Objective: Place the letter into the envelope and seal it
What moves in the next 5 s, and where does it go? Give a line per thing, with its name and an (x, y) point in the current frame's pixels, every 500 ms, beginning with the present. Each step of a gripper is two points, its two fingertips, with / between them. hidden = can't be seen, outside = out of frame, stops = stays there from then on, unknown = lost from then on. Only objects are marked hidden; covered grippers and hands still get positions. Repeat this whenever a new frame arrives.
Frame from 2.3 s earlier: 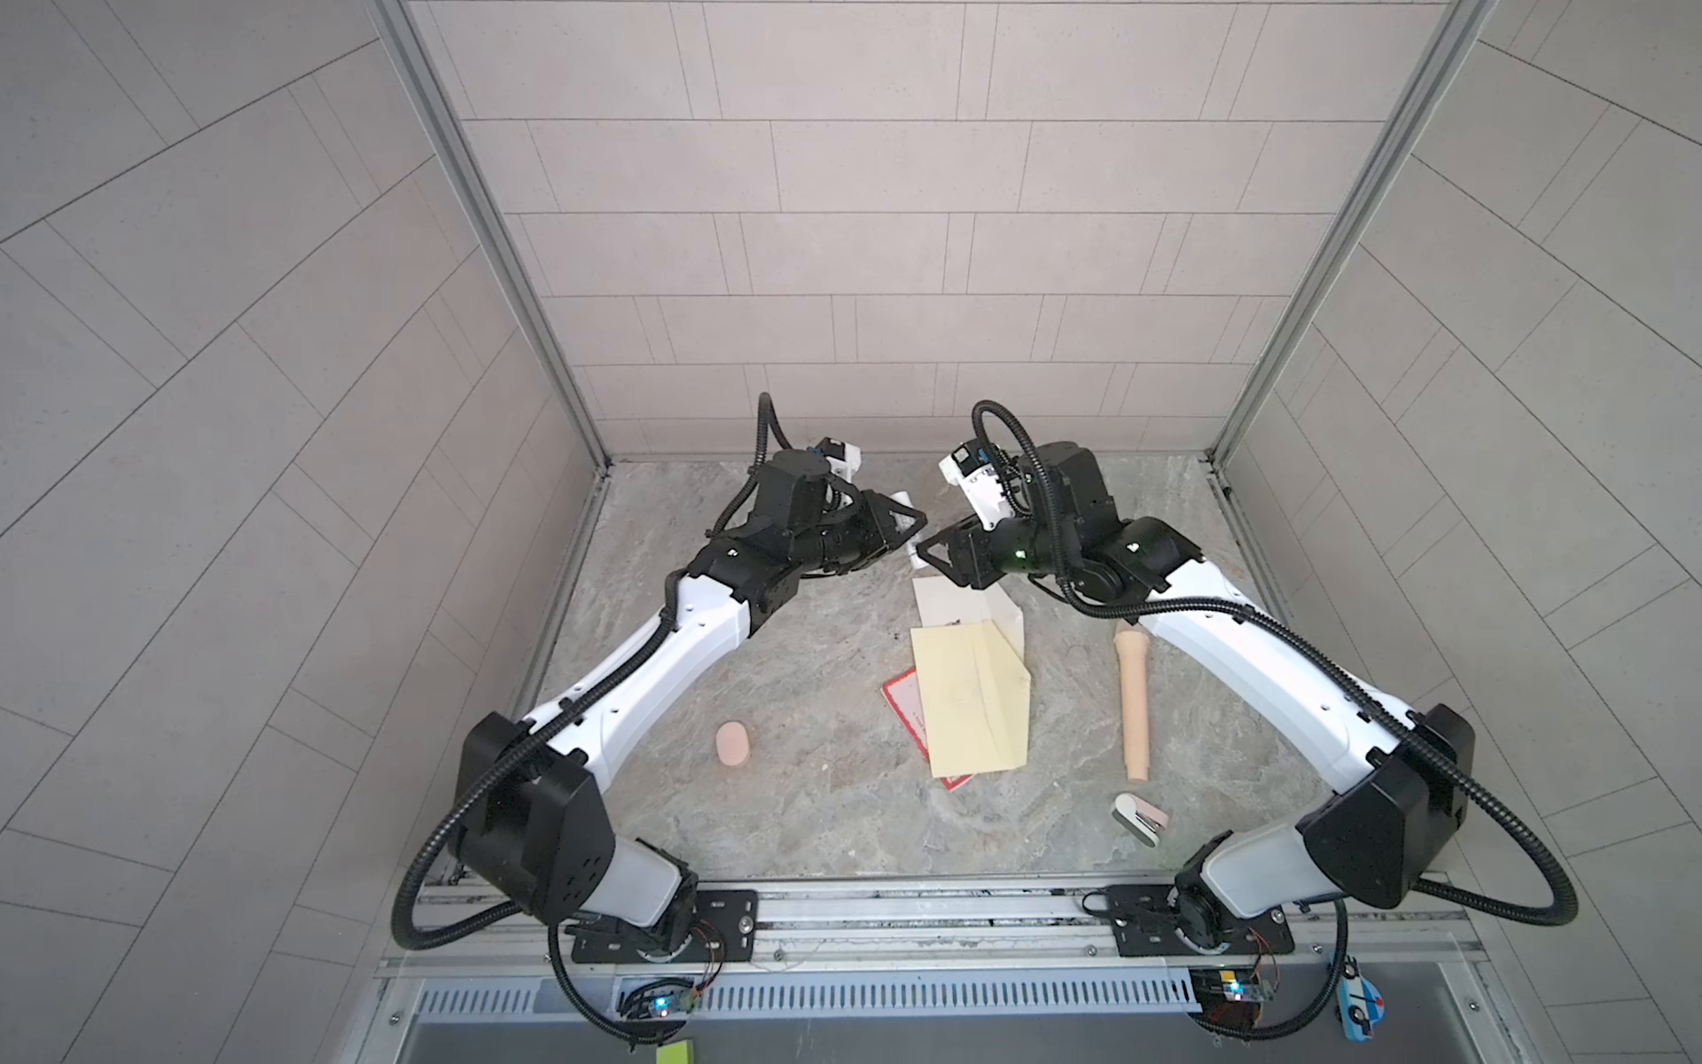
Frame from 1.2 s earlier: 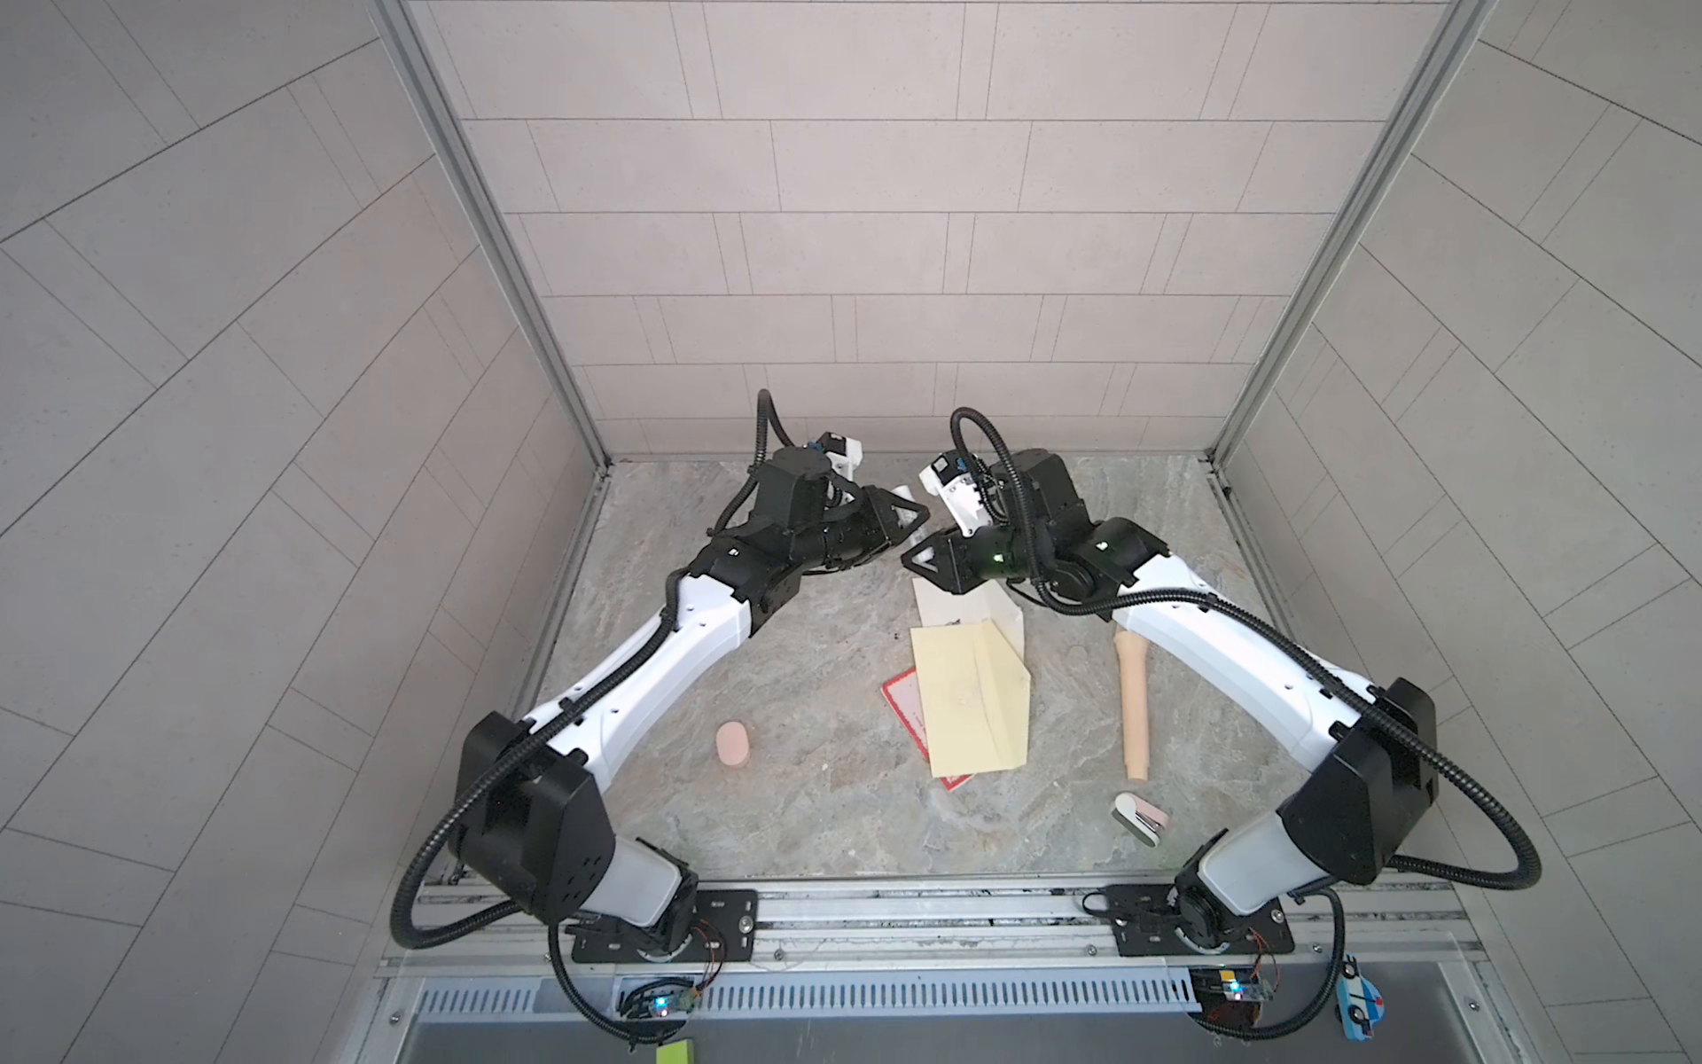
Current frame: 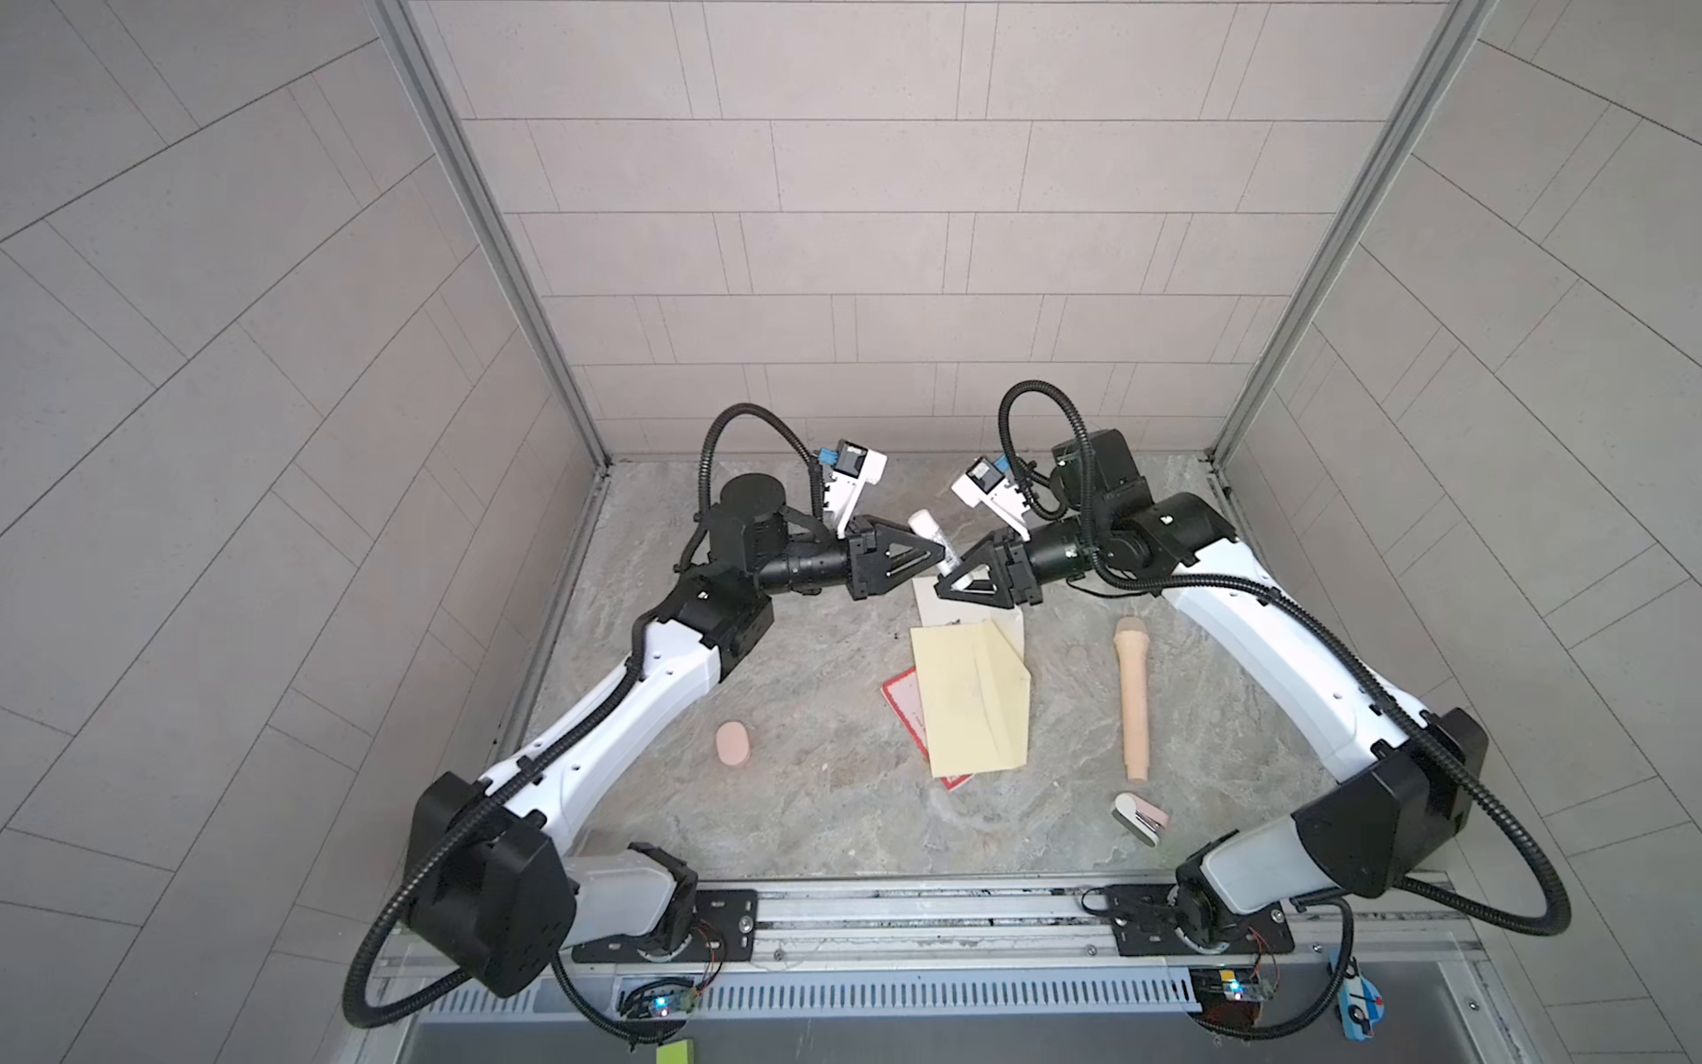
white glue stick: (939, 543) (950, 534) (952, 529) (943, 527) (930, 523) (924, 520) stops
left gripper: (944, 551)/(936, 556) (957, 538)/(949, 543) (961, 528)/(953, 535) (956, 519)/(948, 528) (943, 509)/(935, 519) (939, 505)/(929, 516) stops
right gripper: (936, 588)/(944, 596) (932, 575)/(940, 586) (933, 569)/(941, 580) (935, 564)/(943, 574) (938, 552)/(946, 563) stops

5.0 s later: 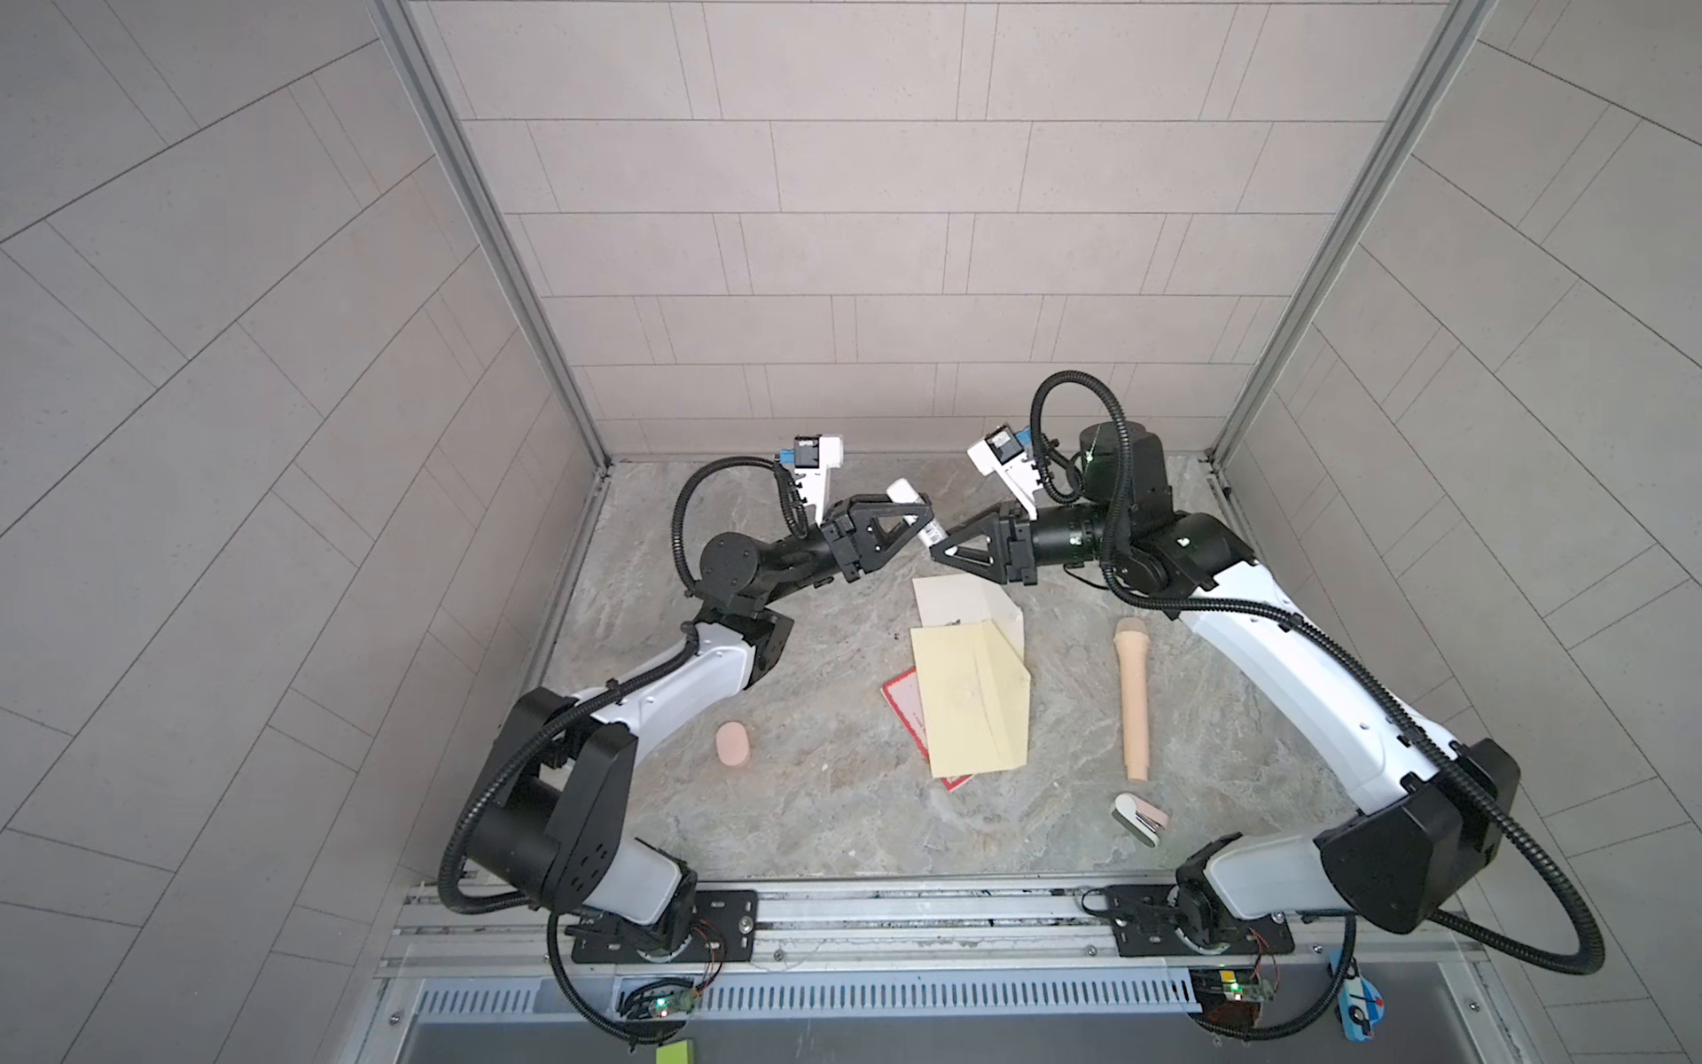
white glue stick: (920, 516) (899, 476) (907, 473) (918, 474) (930, 475) (939, 476) (948, 488) (984, 567) (971, 683) (962, 679) hidden
left gripper: (931, 508)/(923, 516) (907, 465)/(899, 476) (912, 458)/(904, 471) (922, 458)/(913, 471) (931, 458)/(921, 471) (939, 457)/(928, 471) (933, 469)/(921, 484) (903, 542)/(895, 553) (921, 608)/(911, 619) (927, 631)/(916, 640) (928, 644)/(918, 652)
right gripper: (928, 551)/(936, 559) (944, 519)/(949, 527) (944, 476)/(949, 487) (941, 475)/(947, 487) (938, 474)/(946, 487) (936, 473)/(944, 487) (945, 486)/(953, 498) (978, 566)/(987, 576) (963, 690)/(977, 698) (954, 682)/(967, 690) (952, 679)/(965, 687)

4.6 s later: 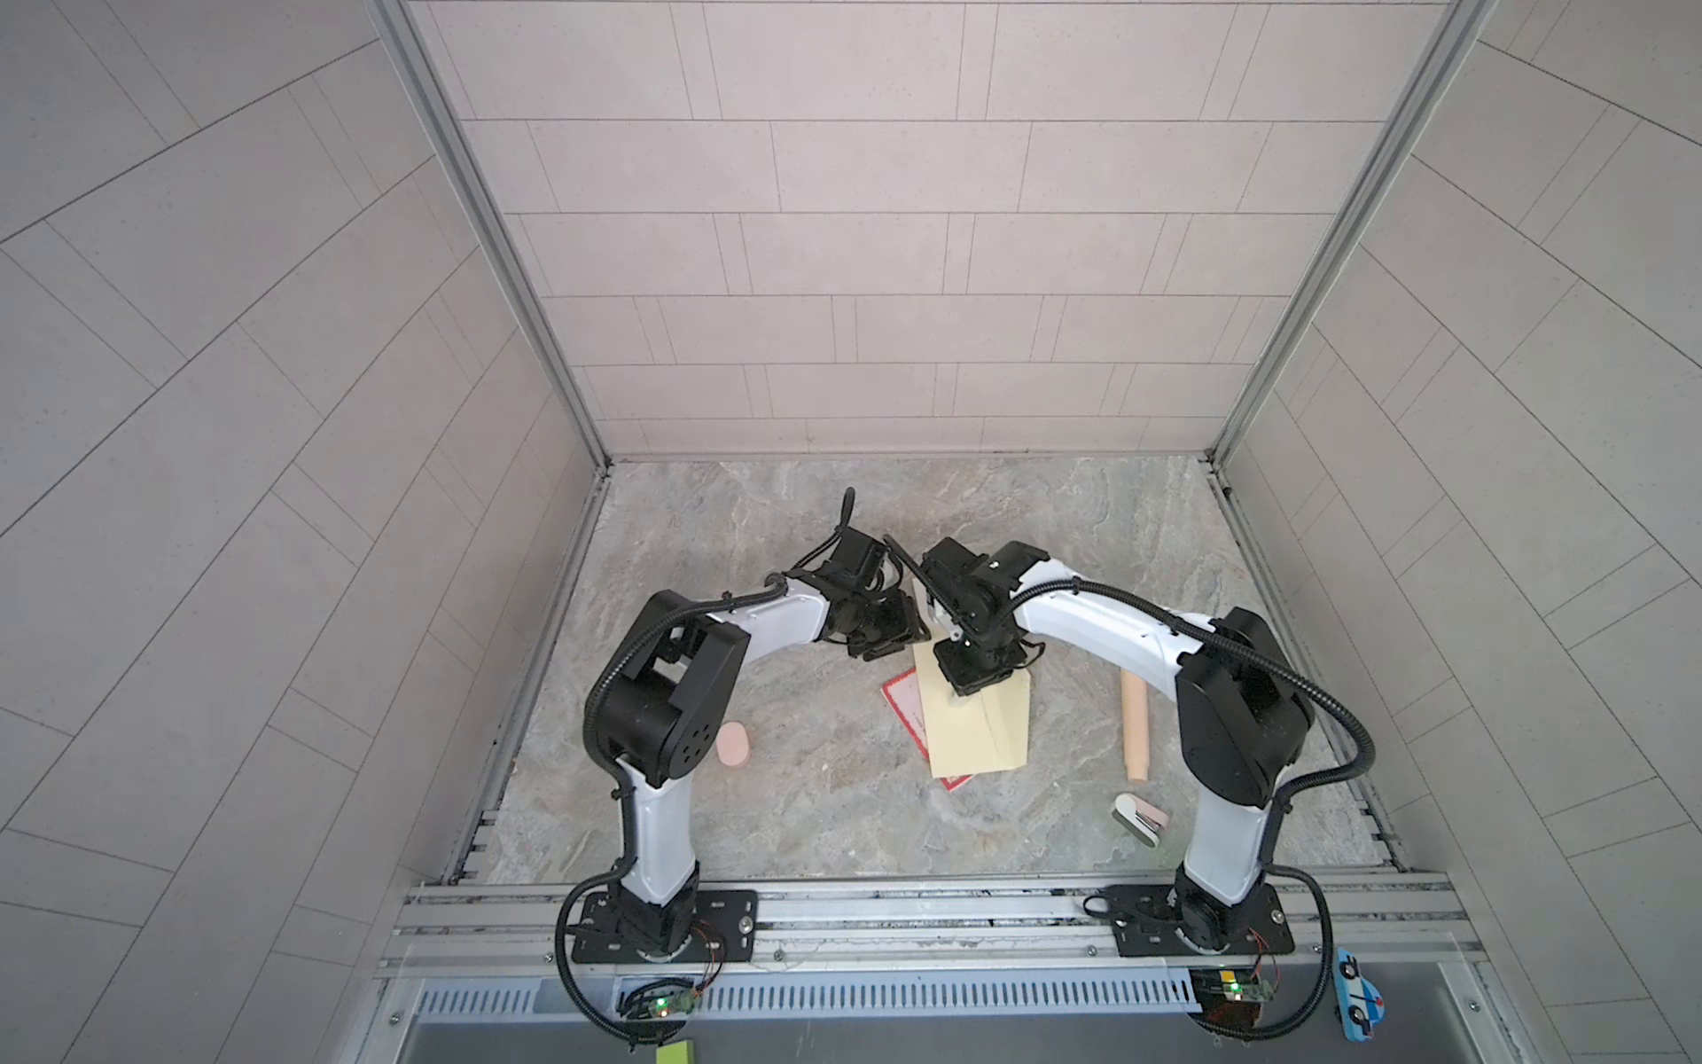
right gripper: (952, 681)/(965, 689) (952, 678)/(965, 686) (955, 678)/(968, 686) (959, 673)/(972, 681) (965, 665)/(979, 673) (965, 656)/(979, 664) (965, 644)/(979, 652) (965, 668)/(979, 676) (973, 670)/(987, 678) (992, 650)/(1005, 659) (1025, 622)/(1035, 633)

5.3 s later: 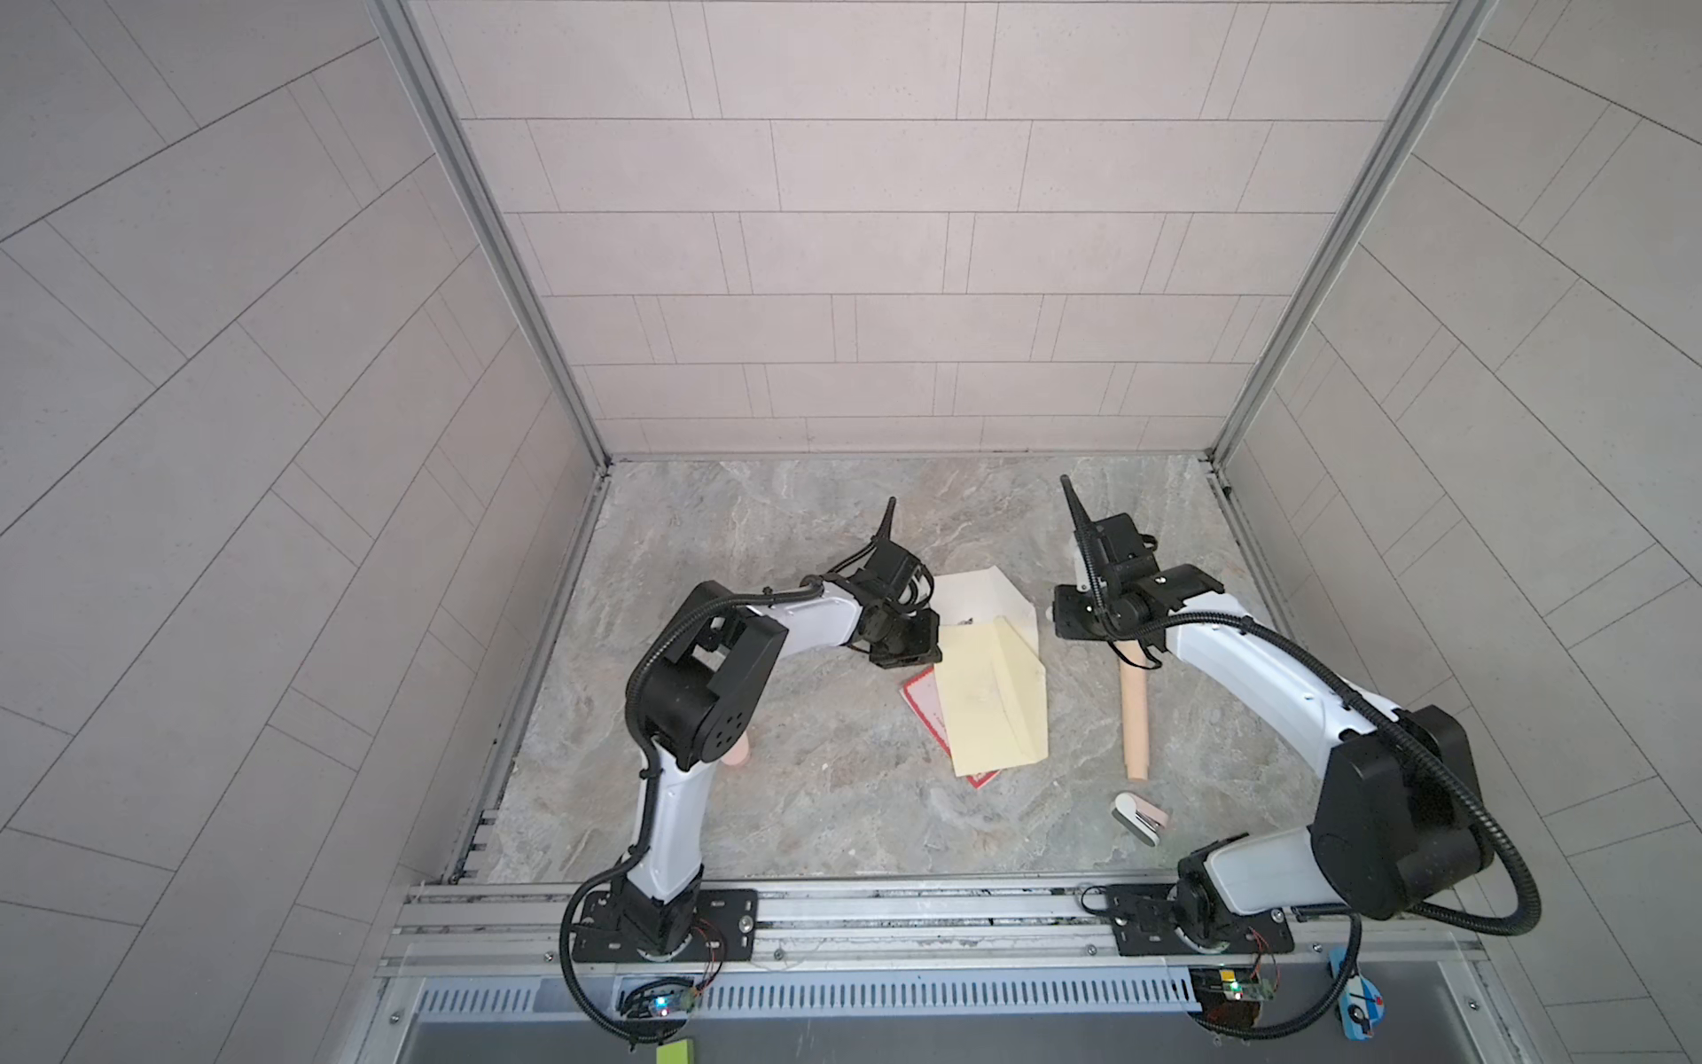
right gripper: (1056, 622)/(1064, 633) (1056, 646)/(1060, 660) (1056, 669)/(1057, 686) (1056, 669)/(1057, 687) (1040, 672)/(1042, 686) (1004, 683)/(1008, 694) (980, 686)/(987, 697) stops

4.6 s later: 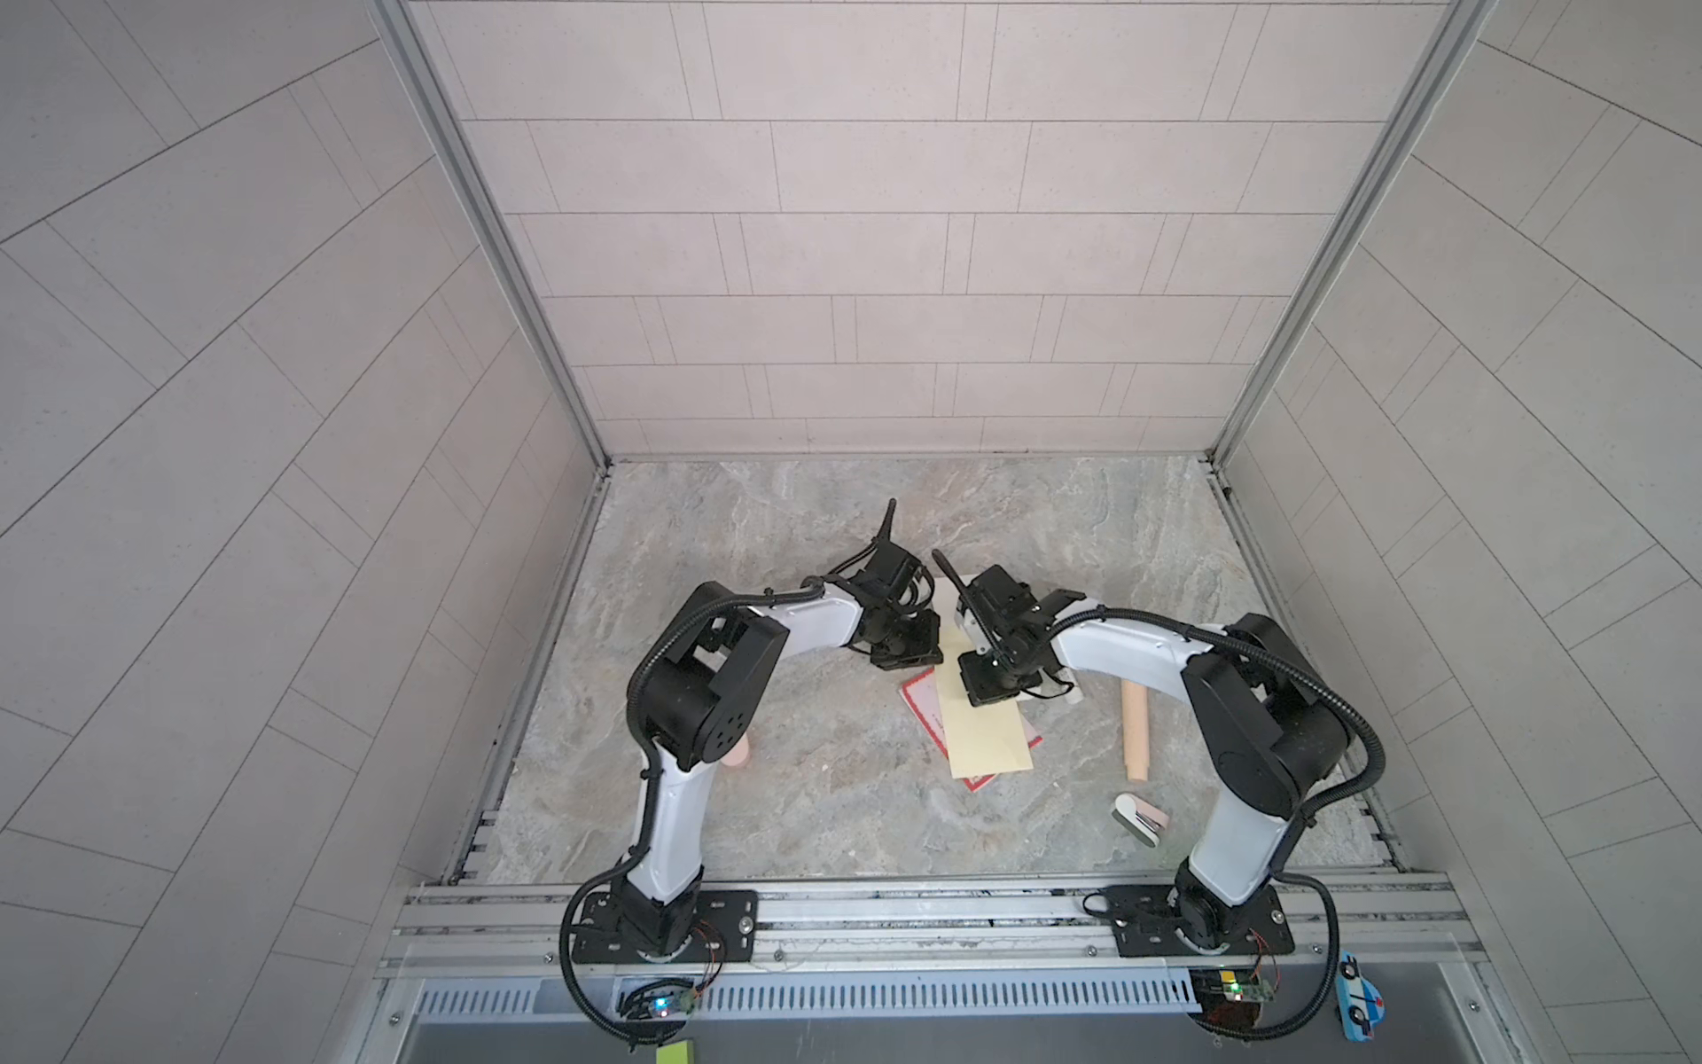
yellow envelope: (981, 700) (981, 700) (981, 700) (981, 700) (981, 700) (981, 702) (986, 702) (991, 702) (975, 680) (916, 618) (867, 631)
left gripper: (941, 654)/(933, 662) (941, 654)/(933, 662) (941, 654)/(933, 662) (941, 654)/(933, 662) (942, 655)/(934, 663) (947, 657)/(939, 665) (951, 655)/(943, 663) (961, 650)/(955, 658) (941, 630)/(936, 638) (873, 579)/(868, 589) (833, 598)/(830, 619)
right gripper: (971, 697)/(979, 705) (967, 690)/(975, 698) (966, 688)/(974, 696) (967, 691)/(975, 699) (968, 696)/(976, 703) (965, 702)/(976, 708) (976, 704)/(987, 710) (996, 664)/(1004, 674) (1004, 660)/(1012, 671) (1006, 667)/(1014, 678) (1000, 688)/(1005, 698)

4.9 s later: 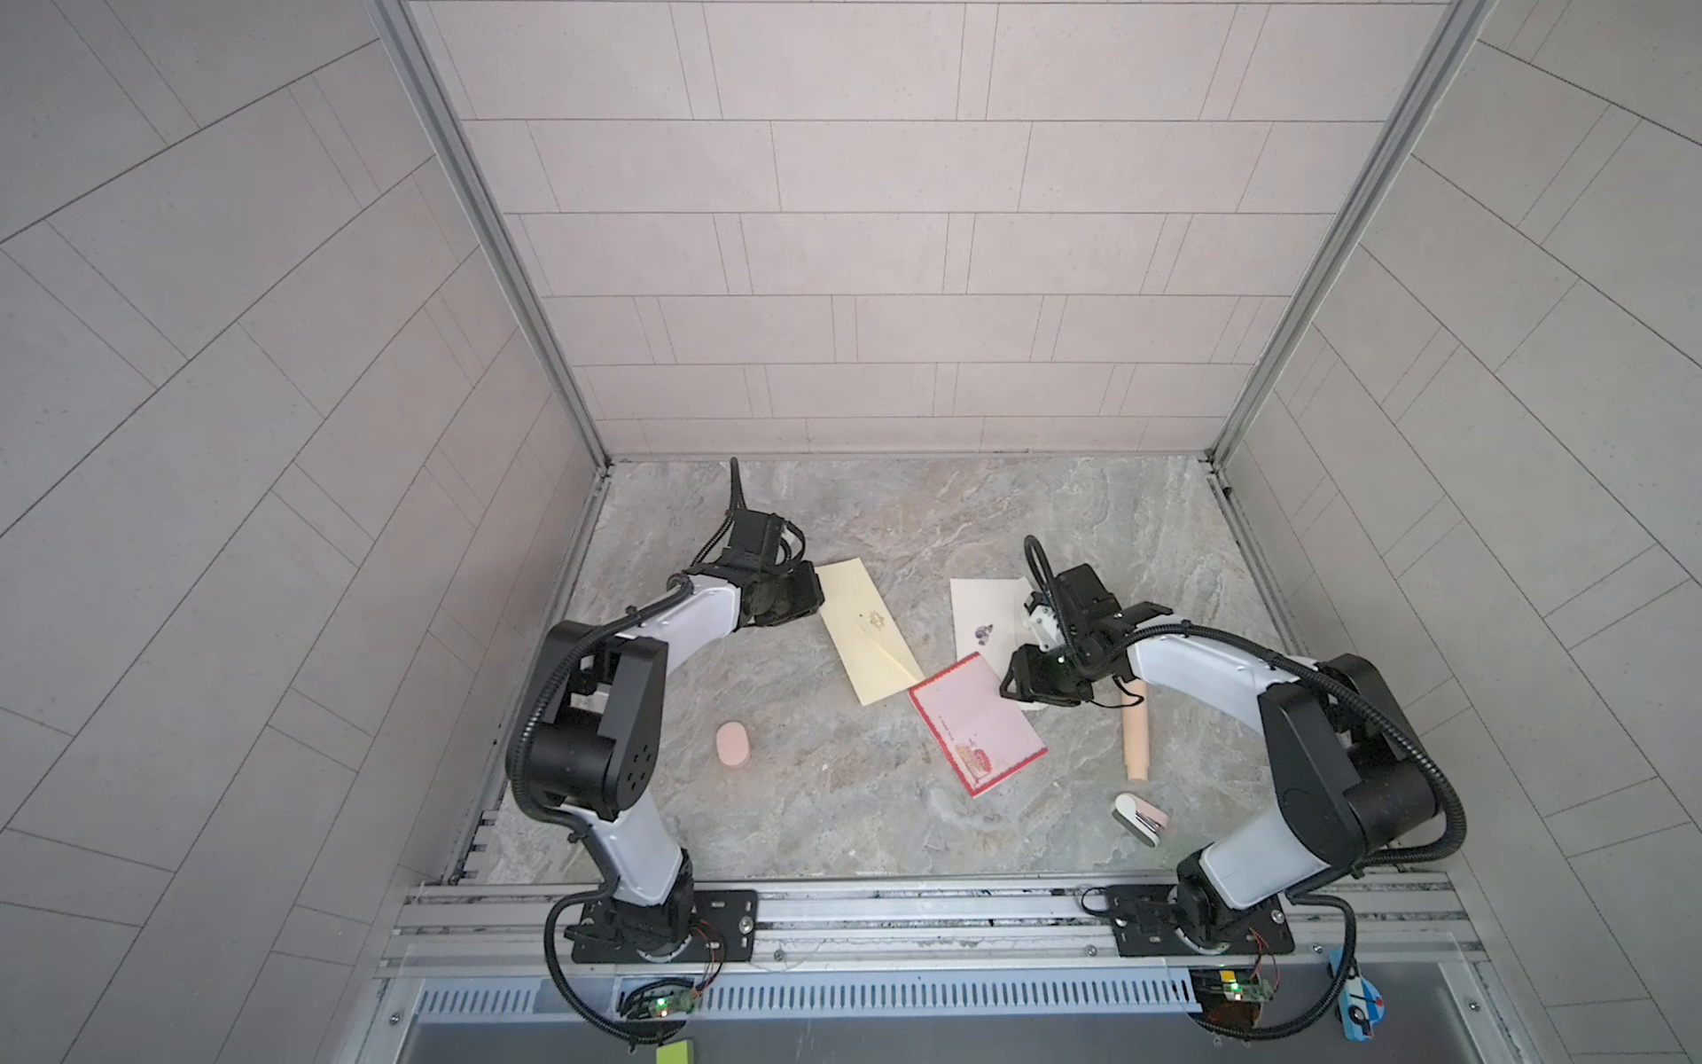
red-bordered pink letter: (979, 724) (979, 725) (979, 726) (970, 724) (959, 719) (953, 727) (965, 714) (968, 705) (968, 699) (970, 683) (966, 603)
left gripper: (822, 585)/(819, 606) (878, 648)/(871, 669) (935, 712)/(923, 731) (956, 737)/(944, 755) (953, 739)/(942, 753) (950, 746)/(941, 757) (956, 739)/(948, 747) (957, 727)/(949, 735) (957, 715)/(949, 723) (957, 694)/(949, 700) (962, 616)/(956, 621)
right gripper: (1000, 686)/(1005, 697) (999, 694)/(1005, 705) (998, 702)/(1005, 712) (989, 701)/(997, 712) (980, 698)/(988, 708) (968, 701)/(976, 710) (967, 692)/(975, 700) (965, 682)/(973, 691) (962, 674)/(969, 684) (968, 650)/(976, 661) (993, 614)/(1001, 622)

